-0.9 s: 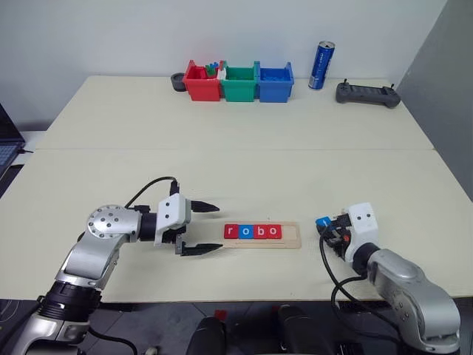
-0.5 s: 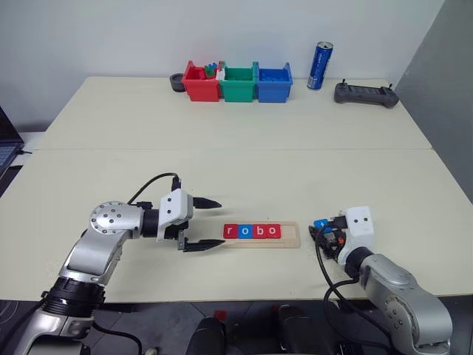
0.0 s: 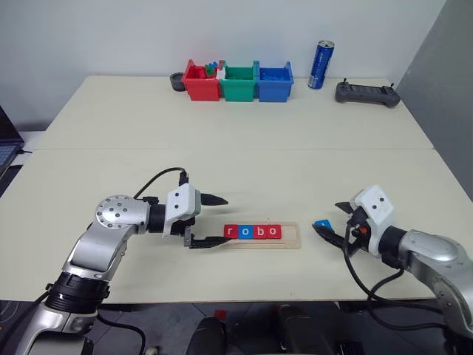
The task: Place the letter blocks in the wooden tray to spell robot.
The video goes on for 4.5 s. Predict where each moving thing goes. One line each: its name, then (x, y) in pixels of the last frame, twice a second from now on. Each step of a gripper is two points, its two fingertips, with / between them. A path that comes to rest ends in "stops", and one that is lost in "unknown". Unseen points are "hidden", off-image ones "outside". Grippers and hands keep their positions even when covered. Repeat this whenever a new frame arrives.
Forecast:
blue letter t block: (324, 227) (324, 227) (319, 228) (299, 234) (294, 231) (290, 230) (289, 230) stops
right gripper: (335, 204)/(312, 224) (320, 214)/(316, 244) (321, 220)/(320, 236) (302, 226)/(300, 242) (296, 223)/(295, 239) (292, 222)/(291, 238) (289, 218)/(288, 240) (293, 218)/(292, 236) (296, 229)/(296, 232) (293, 228)/(294, 232)

